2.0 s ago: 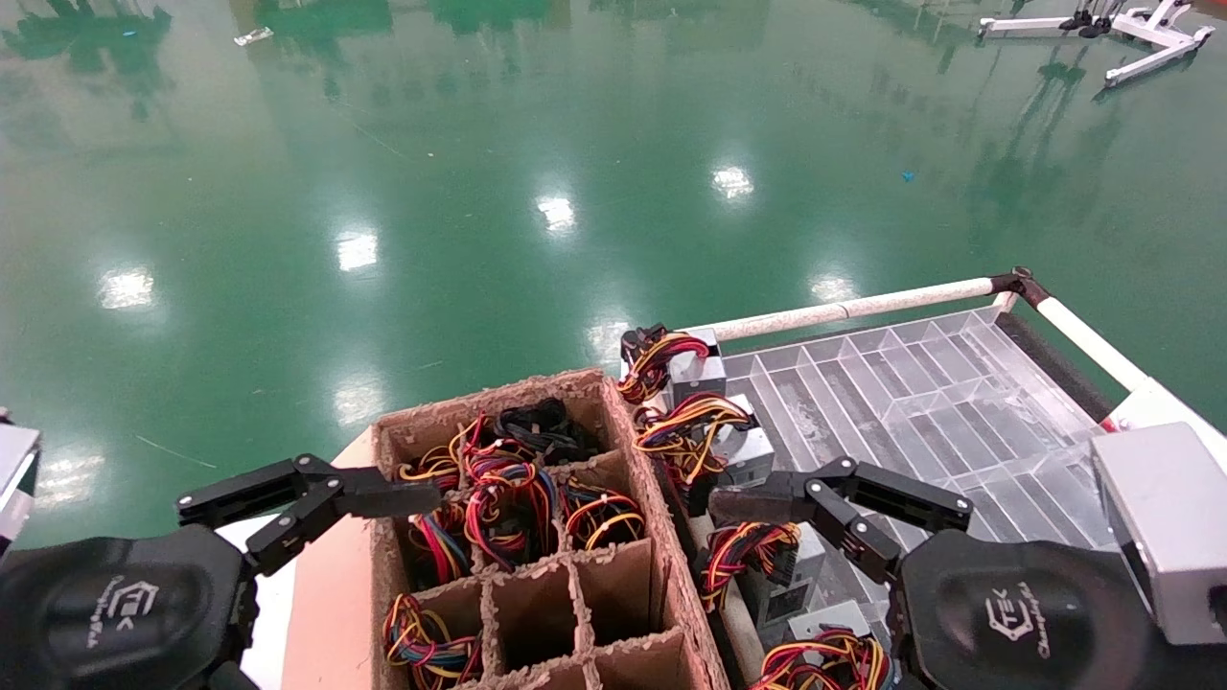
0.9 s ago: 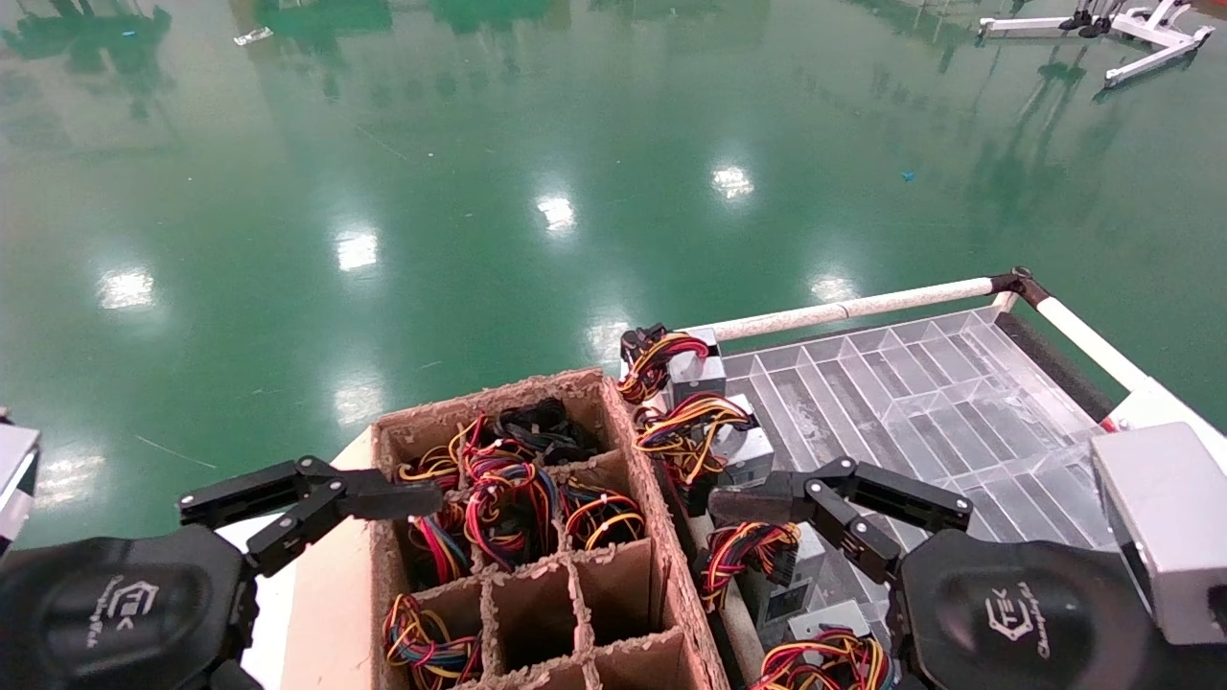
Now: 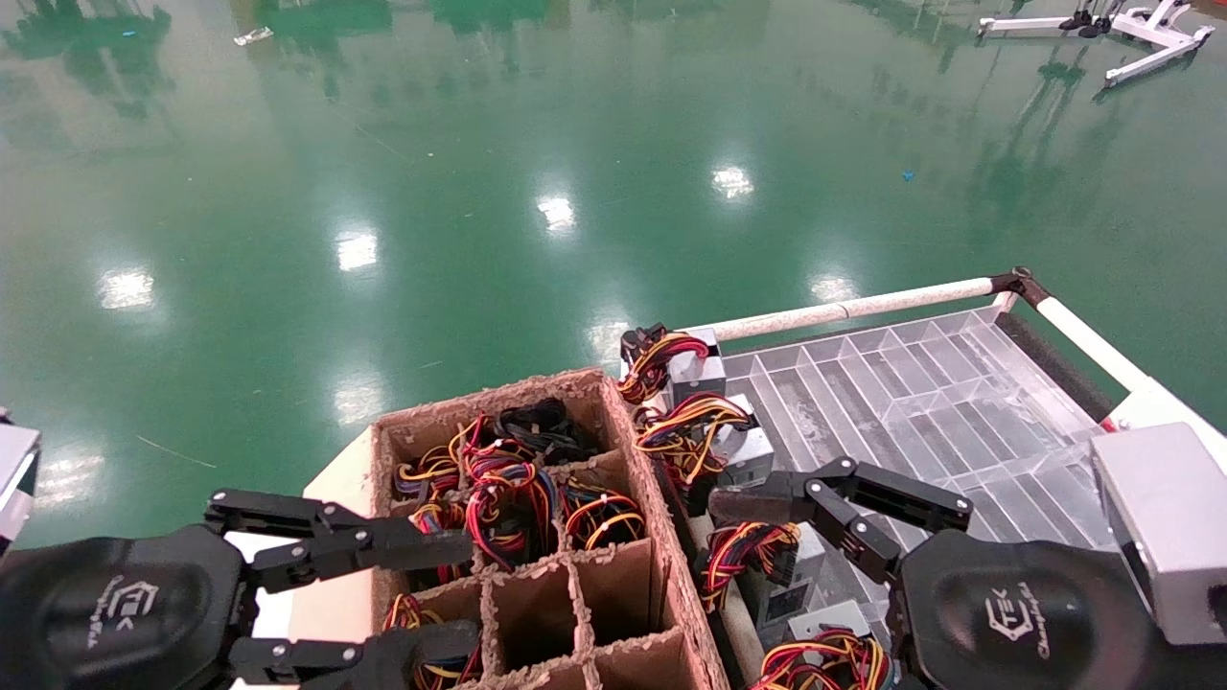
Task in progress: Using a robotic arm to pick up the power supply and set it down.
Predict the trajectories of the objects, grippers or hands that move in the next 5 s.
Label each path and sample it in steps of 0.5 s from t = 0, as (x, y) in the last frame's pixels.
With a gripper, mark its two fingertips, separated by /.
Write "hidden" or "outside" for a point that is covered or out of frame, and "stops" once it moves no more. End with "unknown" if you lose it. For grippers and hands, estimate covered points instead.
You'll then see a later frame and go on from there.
grey power supply with coloured cables: (514, 521) (514, 521) (514, 521) (514, 521) (514, 521) (514, 521) (514, 521) (514, 521) (515, 512) (566, 457) (689, 349)
left gripper: (472, 546)/(475, 636) (475, 581)/(479, 600) (475, 581)/(479, 600) (474, 566)/(479, 614) (466, 532)/(468, 655) (448, 504)/(433, 688) (439, 496)/(414, 688) stops
right gripper: (709, 504)/(732, 688) (709, 504)/(732, 688) (693, 466)/(675, 628) (617, 429)/(590, 570) (525, 417)/(507, 537) (498, 422)/(504, 531) (498, 436)/(505, 523) (505, 461)/(509, 494) (515, 446)/(518, 460) (575, 360)/(577, 373) (709, 222)/(712, 232)

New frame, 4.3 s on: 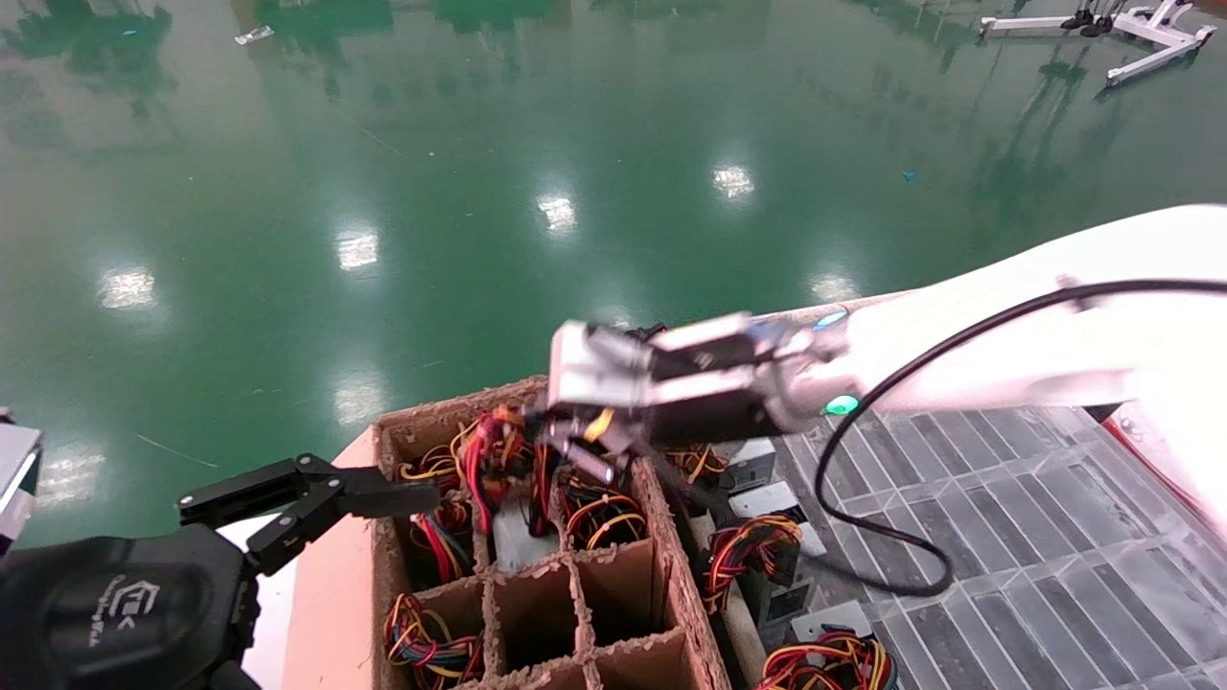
grey power supply with coloured cables: (518, 500) (640, 392) (762, 284) (884, 176) (849, 263) (789, 312) (750, 313) (749, 323) (773, 354) (775, 360) (767, 352)
right gripper: (521, 416)/(523, 429) (656, 277)/(658, 288) (790, 139)/(793, 147) (924, 0)/(928, 6) (879, 115)/(881, 130) (805, 173)/(807, 187) (753, 185)/(755, 199) (757, 205)/(759, 219) (793, 237)/(795, 251) (797, 240)/(799, 255) (785, 238)/(787, 253)

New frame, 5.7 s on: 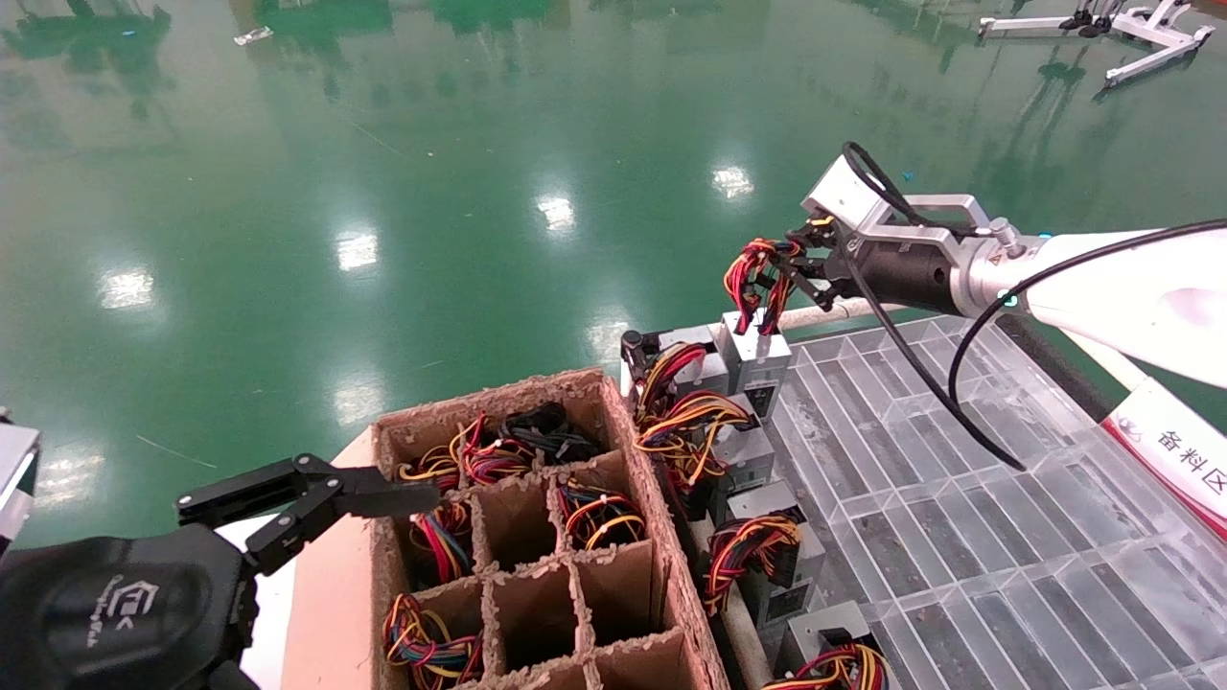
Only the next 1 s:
right gripper: (774, 247)/(776, 263) (798, 222)/(759, 272) (801, 247)/(750, 293)

